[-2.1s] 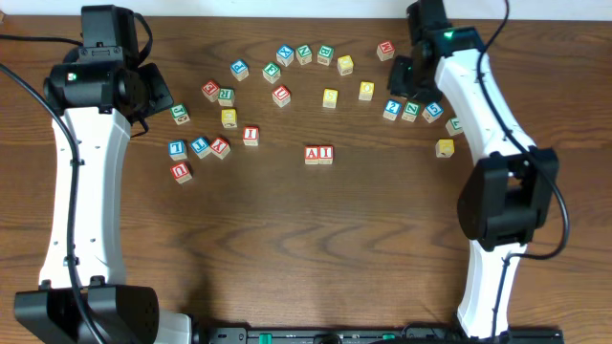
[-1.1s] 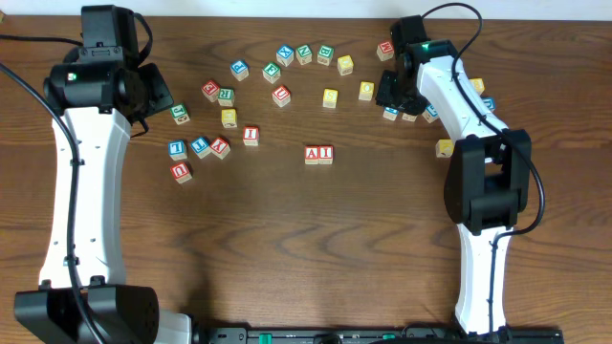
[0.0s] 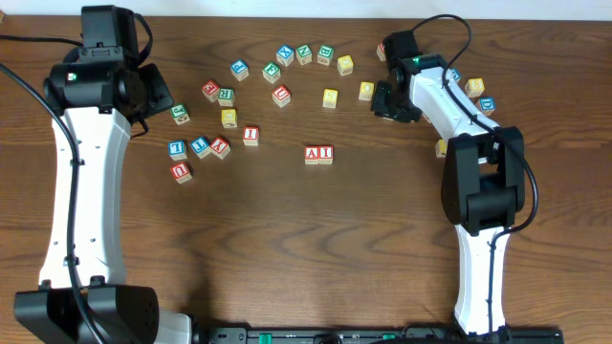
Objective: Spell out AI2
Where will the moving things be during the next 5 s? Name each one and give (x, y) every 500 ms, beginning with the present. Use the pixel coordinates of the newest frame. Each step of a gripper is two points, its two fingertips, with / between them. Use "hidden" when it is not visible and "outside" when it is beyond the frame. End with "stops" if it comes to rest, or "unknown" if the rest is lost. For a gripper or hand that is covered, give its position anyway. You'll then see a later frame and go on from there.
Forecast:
blue 2 block: (389, 111) (390, 116) (380, 129) (349, 154) (344, 155) (343, 156) (341, 158) (341, 158) (341, 158) hidden hidden
robot's right gripper: (383, 111)/(395, 114) (386, 114)/(394, 115) (376, 129)/(384, 129) (341, 159)/(349, 159) (339, 157)/(350, 157) (338, 159)/(350, 159) (338, 149)/(350, 148) (353, 146)/(353, 146) (345, 166)/(345, 166) (343, 172)/(343, 172) (340, 169)/(340, 169)

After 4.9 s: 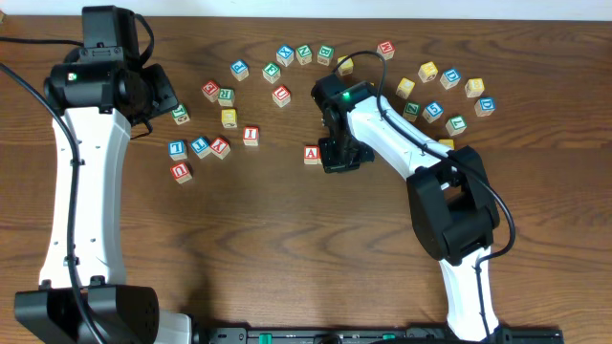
robot's left gripper: (139, 105)/(163, 97) (139, 105)/(163, 97) (152, 106)/(176, 98) (231, 128)/(235, 128) (265, 149)/(266, 149) (283, 151)/(284, 150) (290, 156)/(292, 156) (293, 157)/(294, 157) (302, 159)/(304, 159) stops
robot's right gripper: (341, 170)/(341, 170) (338, 170)/(338, 170) (347, 142)/(347, 142) (363, 137)/(363, 137) (361, 149)/(361, 149) (359, 157)/(359, 157) (355, 156)/(355, 156) stops

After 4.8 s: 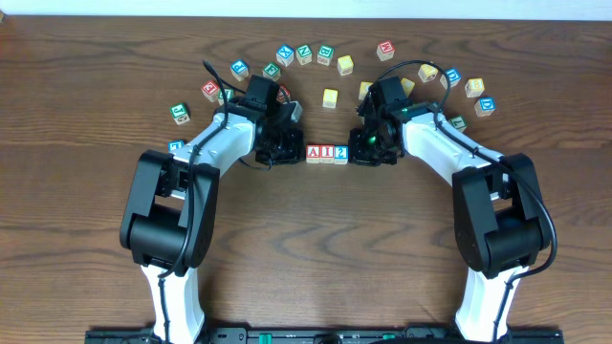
robot's left gripper: (303, 156)/(305, 156) (304, 155)/(305, 155) (306, 154)/(308, 154) (306, 153)/(308, 153) (307, 154)/(309, 154) (308, 154)/(309, 154) (300, 153)/(301, 152) (274, 133)/(276, 133) (202, 96)/(238, 96) (178, 101)/(239, 99) (178, 101)/(239, 99)
robot's right gripper: (351, 158)/(351, 158) (350, 154)/(350, 154) (351, 151)/(351, 151) (351, 151)/(351, 151) (352, 153)/(352, 153) (354, 153)/(354, 153) (357, 154)/(357, 154) (376, 131)/(376, 131) (406, 118)/(422, 120) (429, 127)/(486, 133) (437, 140)/(496, 146)

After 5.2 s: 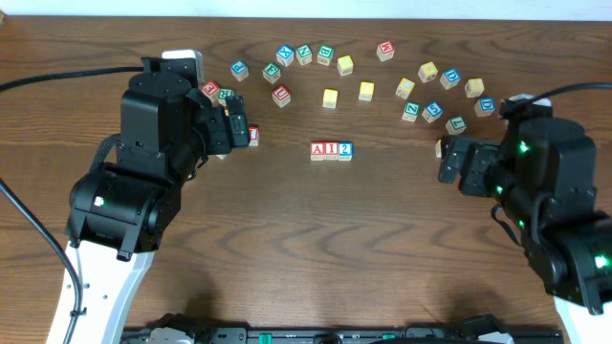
robot's left gripper: (178, 101)/(239, 99) (178, 101)/(239, 99) (178, 101)/(239, 99) (178, 101)/(239, 99) (178, 101)/(239, 99) (178, 101)/(239, 99) (173, 113)/(233, 111) (96, 145)/(160, 130) (119, 184)/(178, 177) (131, 195)/(187, 188) (138, 201)/(191, 194)
robot's right gripper: (445, 140)/(505, 146) (460, 128)/(522, 128) (434, 186)/(488, 177) (425, 199)/(475, 191) stops

